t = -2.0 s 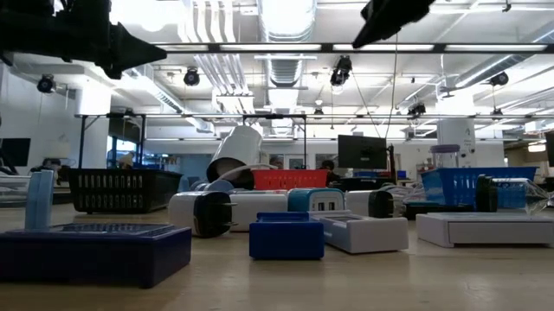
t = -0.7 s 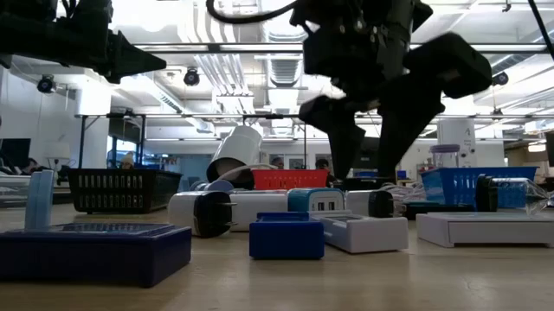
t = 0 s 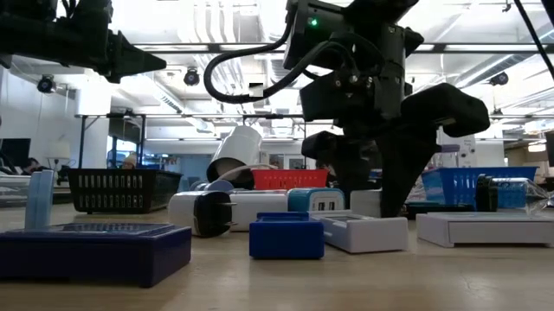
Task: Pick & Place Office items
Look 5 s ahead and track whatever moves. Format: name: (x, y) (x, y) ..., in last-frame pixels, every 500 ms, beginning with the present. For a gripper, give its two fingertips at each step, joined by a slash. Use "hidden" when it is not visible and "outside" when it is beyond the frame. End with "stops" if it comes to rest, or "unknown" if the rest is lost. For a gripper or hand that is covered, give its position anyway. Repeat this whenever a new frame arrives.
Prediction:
white and black USB charger: (372, 205) (363, 166) (329, 12) (395, 14) (426, 30) (391, 42) (341, 53) (287, 68) (220, 104) (153, 140) hidden
robot's right gripper: (385, 219)/(354, 218) (368, 166)/(342, 171) outside/(317, 13) (399, 7)/(388, 22) (430, 22)/(417, 36) (427, 28)/(415, 42) (372, 35)/(367, 49) (257, 56)/(258, 67) (179, 89)/(183, 100) (136, 137)/(146, 145) (136, 158)/(148, 162)

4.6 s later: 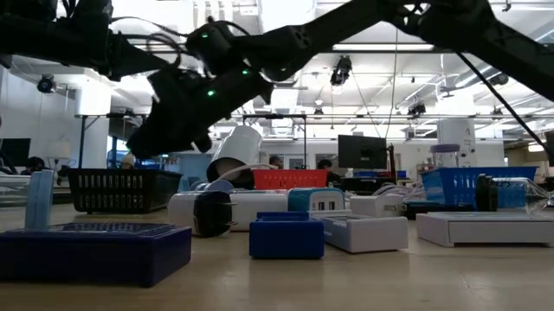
robot's left gripper: (166, 64)/(166, 64) (166, 64)/(166, 64) (166, 64)/(166, 64) (166, 63)/(166, 63) (166, 64)/(166, 64) (167, 64)/(167, 64) (167, 64)/(167, 64) (166, 55)/(166, 55) (170, 48)/(170, 48) (171, 49)/(171, 49) (172, 45)/(172, 45)
robot's right gripper: (132, 145)/(143, 152) (135, 158)/(148, 162) (133, 140)/(149, 149) (158, 2)/(164, 21) outside outside (414, 11)/(414, 11) (421, 32)/(421, 32) (428, 30)/(428, 30) (432, 38)/(432, 38) (433, 40)/(433, 40)

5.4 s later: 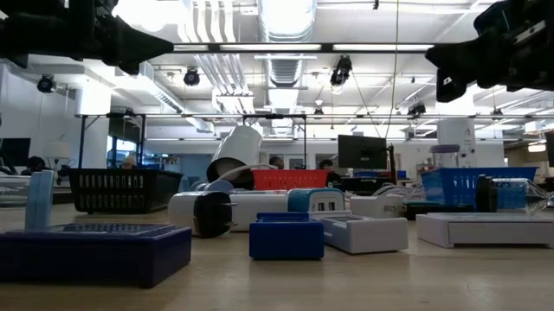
hourglass with light blue caps: (12, 203) (12, 203) (12, 203) (12, 203) (12, 203) (13, 203) (31, 192) (108, 135) (186, 77) (250, 34) (262, 47)
robot's left gripper: (173, 46)/(173, 46) (151, 68)/(151, 68) (95, 53)/(95, 53) outside outside outside outside (8, 171)/outside (188, 37)/(182, 26) (256, 78)/(250, 70) (257, 109)/(249, 102)
robot's right gripper: (425, 54)/(425, 54) (423, 57)/(423, 57) (420, 55)/(420, 55) (420, 51)/(420, 51) (420, 49)/(420, 50) (421, 46)/(421, 46) (420, 47)/(420, 47) (421, 47)/(421, 47) (421, 47)/(421, 47) (420, 48)/(420, 48) (407, 69)/(406, 69)

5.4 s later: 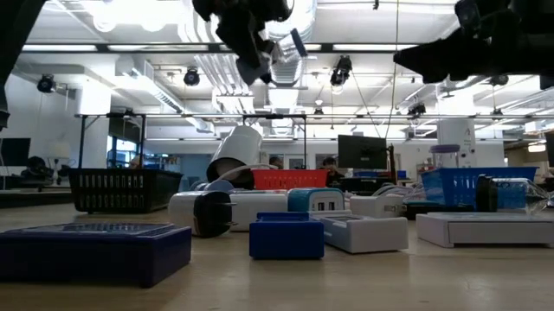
hourglass with light blue caps: (271, 57) (271, 57) (271, 57) (272, 58) (271, 64) (275, 60) (314, 30) (376, 6) (440, 28) (465, 61) (458, 106)
robot's left gripper: (265, 77)/(256, 68) (265, 69)/(256, 58) (264, 79)/(257, 70) (266, 80)/(258, 72) (264, 87)/(256, 79) (255, 66)/(234, 43) (222, 39)/(205, 22) (192, 59)/(192, 58) (179, 51)/(179, 51) stops
robot's right gripper: (399, 54)/(392, 58) (349, 34)/(340, 31) (305, 52)/(295, 47) (288, 56)/(282, 51) (288, 61)/(283, 56) (294, 52)/(289, 49) (335, 19)/(327, 23) outside (449, 2)/(444, 17) (476, 42)/(471, 54) (458, 87)/(455, 93)

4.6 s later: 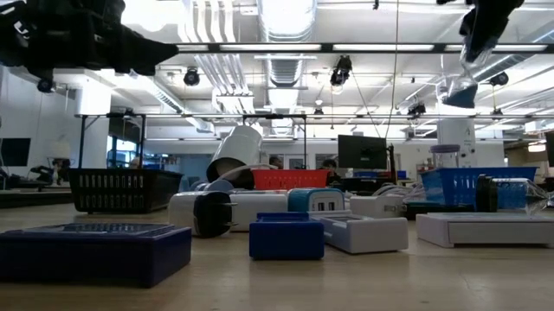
hourglass with light blue caps: (468, 68) (455, 115) (453, 156) (453, 170) stops
robot's right gripper: (472, 53)/(467, 63) (454, 96)/(451, 101) (448, 138)/(445, 141) (447, 158)/(444, 160) (443, 158)/(439, 161) (395, 70)/(393, 87) outside (440, 6)/(440, 7) (444, 30)/(443, 30) (445, 55)/(445, 55) (442, 60)/(442, 60)

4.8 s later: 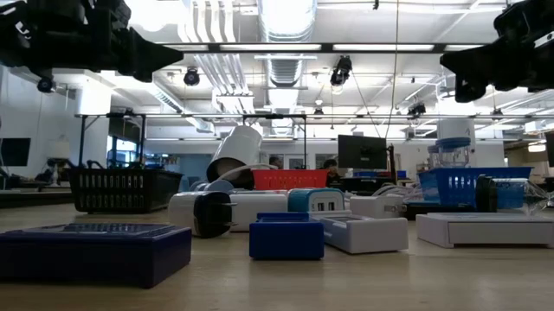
flat white box: (487, 230) (487, 230) (487, 230) (487, 230) (487, 230) (487, 230) (487, 230) (487, 230) (477, 214) (435, 152) hidden
robot's left gripper: (183, 56)/(183, 56) (184, 57)/(184, 57) (184, 57)/(184, 57) (184, 56)/(184, 56) (184, 55)/(184, 54) (184, 61)/(184, 61) (183, 69)/(183, 68) (182, 75)/(182, 75) (182, 79)/(181, 79) stops
robot's right gripper: (442, 59)/(442, 59) (442, 60)/(442, 60) (442, 59)/(442, 60) (438, 26)/(438, 27) (411, 23)/(411, 24) (440, 46)/(425, 65) (465, 159)/(427, 166) (516, 196)/(451, 197) (526, 261)/(470, 246) (414, 106)/(390, 113) outside

